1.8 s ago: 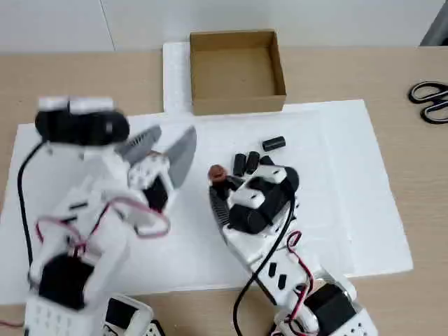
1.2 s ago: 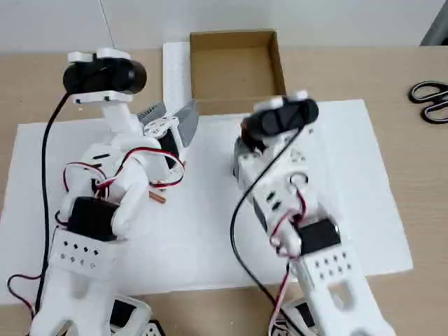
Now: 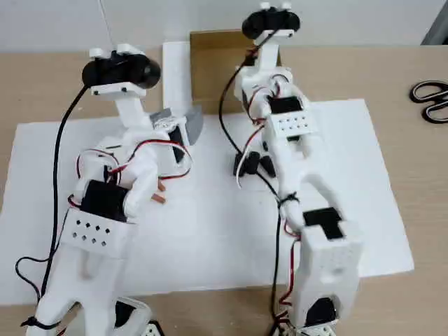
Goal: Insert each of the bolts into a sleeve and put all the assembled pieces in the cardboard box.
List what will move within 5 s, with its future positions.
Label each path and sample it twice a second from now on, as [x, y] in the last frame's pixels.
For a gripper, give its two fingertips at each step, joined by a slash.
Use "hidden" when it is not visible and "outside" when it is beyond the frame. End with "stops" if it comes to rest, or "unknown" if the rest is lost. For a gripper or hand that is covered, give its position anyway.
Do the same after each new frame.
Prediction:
copper bolt: [253, 67] [260, 66] hidden hidden hidden hidden hidden hidden [266, 87] stops
black sleeve: [251, 64] [259, 63] hidden hidden hidden hidden hidden hidden hidden hidden [267, 88]
left gripper: [169, 108]/[200, 105] [169, 109]/[201, 105] [169, 111]/[201, 107] [154, 100]/[185, 94] [144, 103]/[175, 96] [141, 126]/[171, 120] [130, 140]/[158, 134] [130, 141]/[158, 135] stops
right gripper: [244, 68]/[258, 64] [251, 67]/[266, 64] [252, 80]/[269, 77] [250, 76]/[271, 74] [249, 81]/[273, 79] [248, 102]/[273, 104] [251, 135]/[276, 141] [250, 142]/[276, 147] [256, 137]/[282, 144] stops

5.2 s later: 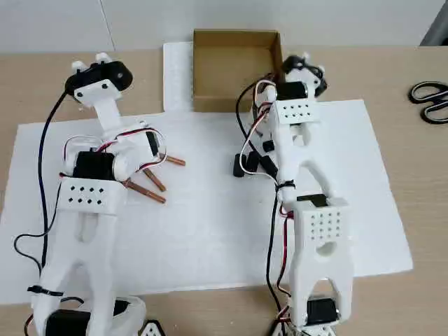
black sleeve: [274, 144] [276, 148] [277, 148] [275, 148] [269, 148] [263, 148] hidden hidden hidden hidden hidden
left gripper: [130, 143]/[158, 137] [130, 143]/[158, 137] [130, 143]/[158, 137] [130, 143]/[157, 137] [130, 143]/[157, 137] [130, 143]/[156, 137] [126, 125]/[147, 120] [120, 95]/[133, 92] [114, 83]/[122, 82] [127, 141]/[136, 139] [128, 145]/[137, 143]
right gripper: [258, 138]/[281, 147] [263, 145]/[283, 153] [270, 146]/[283, 155] [269, 145]/[281, 155] [261, 145]/[275, 154] [254, 144]/[268, 154] [249, 135]/[264, 143] [246, 120]/[260, 126] [246, 111]/[260, 117] [248, 109]/[263, 114] [259, 110]/[276, 114]

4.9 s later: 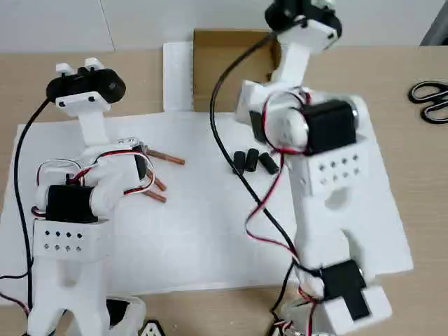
black sleeve: hidden [269, 147] [273, 172] [278, 175] [283, 171] [283, 167] [282, 167] stops
left gripper: [128, 145]/[137, 143] [129, 151]/[139, 149] [132, 160]/[141, 158] [132, 164]/[142, 162] [133, 174]/[145, 172] [130, 178]/[143, 188] [120, 173]/[135, 176] [121, 173]/[141, 166] [121, 173]/[141, 166] [122, 172]/[141, 164] [122, 169]/[139, 162]
right gripper: [258, 98]/[275, 103] [261, 148]/[277, 152] [264, 173]/[281, 176] [269, 176]/[286, 179] [274, 172]/[291, 176] [274, 169]/[290, 172] stops

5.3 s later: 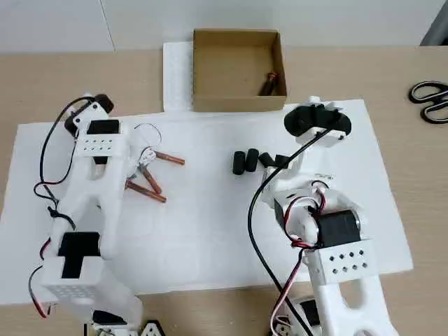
copper bolt: [147, 175] [147, 175] [147, 175] [147, 175] [147, 173] [142, 154] [139, 123] [130, 101] [130, 131] [140, 164] [152, 170]
black sleeve: [281, 164] [281, 164] [281, 164] [281, 162] [281, 162] [281, 161] [281, 162] [277, 168] [253, 178] [228, 198] [215, 208]
left gripper: [126, 176]/[142, 166] [125, 173]/[141, 162] [131, 179]/[146, 168] [134, 176]/[146, 167] [138, 172]/[146, 166] [132, 151]/[140, 145] [128, 114]/[137, 109] [120, 86]/[130, 83] [119, 118]/[132, 114] [125, 151]/[139, 147] [137, 157]/[152, 152]
right gripper: [272, 167]/[289, 169] [272, 167]/[289, 169] [272, 167]/[289, 169] [271, 167]/[289, 169] [271, 167]/[289, 169] [271, 165]/[289, 167] [270, 167]/[289, 169] [266, 172]/[285, 175] [242, 185]/[261, 184] [218, 205]/[236, 201] [206, 215]/[223, 208]

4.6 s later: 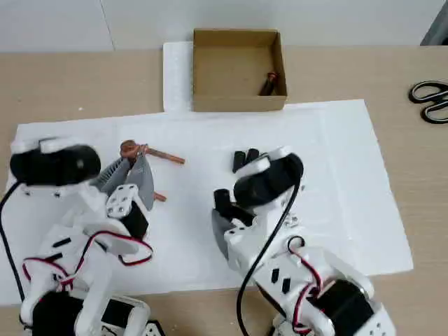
copper bolt: [142, 170] [155, 170] [168, 170] [180, 175] [183, 176] [183, 174] [187, 174] [191, 175] [202, 191] [206, 197] [209, 199]
black sleeve: [223, 202] [213, 210] [202, 218] [199, 217] [201, 211] [199, 213] [201, 211] [205, 208] [210, 207] [210, 204] [209, 200]
left gripper: [126, 158]/[141, 153] [140, 157]/[155, 152] [153, 156]/[169, 150] [166, 161]/[182, 156] [168, 162]/[184, 157] [169, 159]/[185, 155] [173, 160]/[189, 155] [178, 161]/[194, 157] [189, 177]/[206, 174] [193, 182]/[210, 180] [194, 183]/[222, 185]
right gripper: [214, 209]/[232, 204] [204, 217]/[221, 209] [195, 225]/[211, 214] [188, 221]/[204, 208] [191, 216]/[207, 203] [189, 218]/[205, 205] [191, 216]/[207, 202] [194, 213]/[211, 198] [199, 210]/[214, 193] stops

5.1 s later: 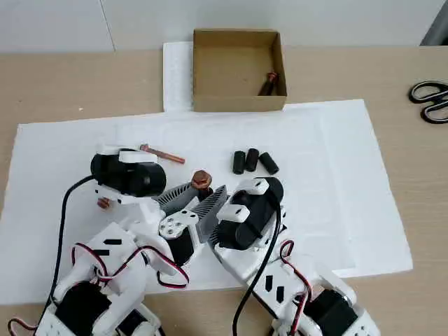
copper bolt: [209, 199] [209, 203] [209, 205] [216, 196] [245, 167] [260, 118] [262, 78] [260, 66] [253, 76] hidden hidden
black sleeve: [209, 200] [208, 202] [208, 203] [216, 195] [244, 165] [258, 114] [261, 74] [259, 64] [251, 74] hidden hidden
left gripper: [194, 183]/[225, 186] [195, 180]/[223, 184] [192, 169]/[218, 176] [169, 132]/[197, 132] [153, 92]/[178, 85] [158, 102]/[182, 95] [158, 106]/[181, 99] [162, 108]/[185, 102] stops
right gripper: [200, 208]/[216, 194] [200, 208]/[216, 194] [200, 207]/[216, 193] [205, 197]/[221, 185] [233, 169]/[250, 160] [248, 122]/[266, 117] [252, 81]/[269, 76] [251, 70]/[267, 66] [244, 78]/[260, 74] [248, 79]/[267, 76] [242, 67]/[266, 64]

